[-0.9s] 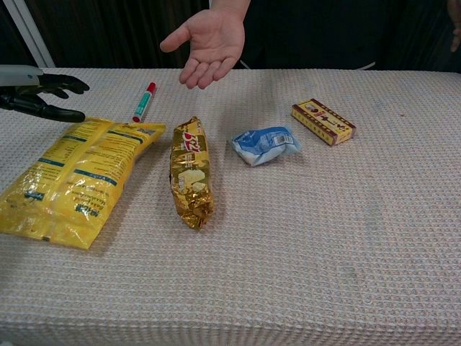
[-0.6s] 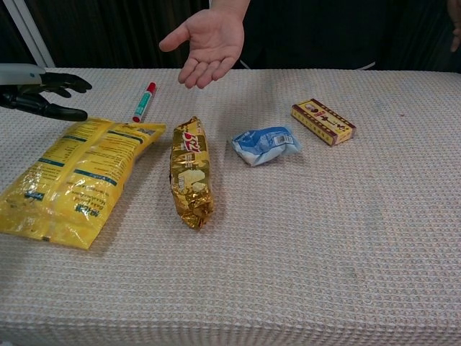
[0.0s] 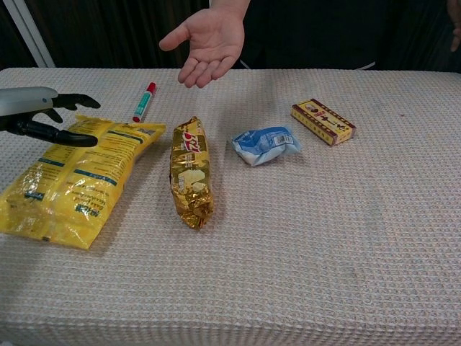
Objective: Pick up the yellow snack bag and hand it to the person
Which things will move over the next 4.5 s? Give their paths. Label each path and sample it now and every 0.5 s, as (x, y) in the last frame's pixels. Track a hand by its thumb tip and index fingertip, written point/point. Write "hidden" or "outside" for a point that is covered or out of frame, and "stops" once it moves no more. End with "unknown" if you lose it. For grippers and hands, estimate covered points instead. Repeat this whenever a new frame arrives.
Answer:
yellow snack bag: (78, 178) (78, 180) (75, 177) (68, 149) (65, 53) (160, 0) (196, 16) (202, 16) (208, 22) (210, 25)
five-fingered robot hand: (97, 141)/(99, 106) (116, 169)/(112, 128) (114, 179)/(120, 133) (86, 135)/(88, 95) outside outside outside (204, 1)/(209, 0) outside outside
human hand on the left: (161, 47)/(179, 81) (160, 47)/(179, 81) (161, 48)/(179, 81) (161, 51)/(178, 83) (160, 52)/(177, 83) (158, 50)/(174, 81) (156, 51)/(170, 83) (160, 46)/(174, 76) (164, 50)/(178, 80) (165, 52)/(179, 82)

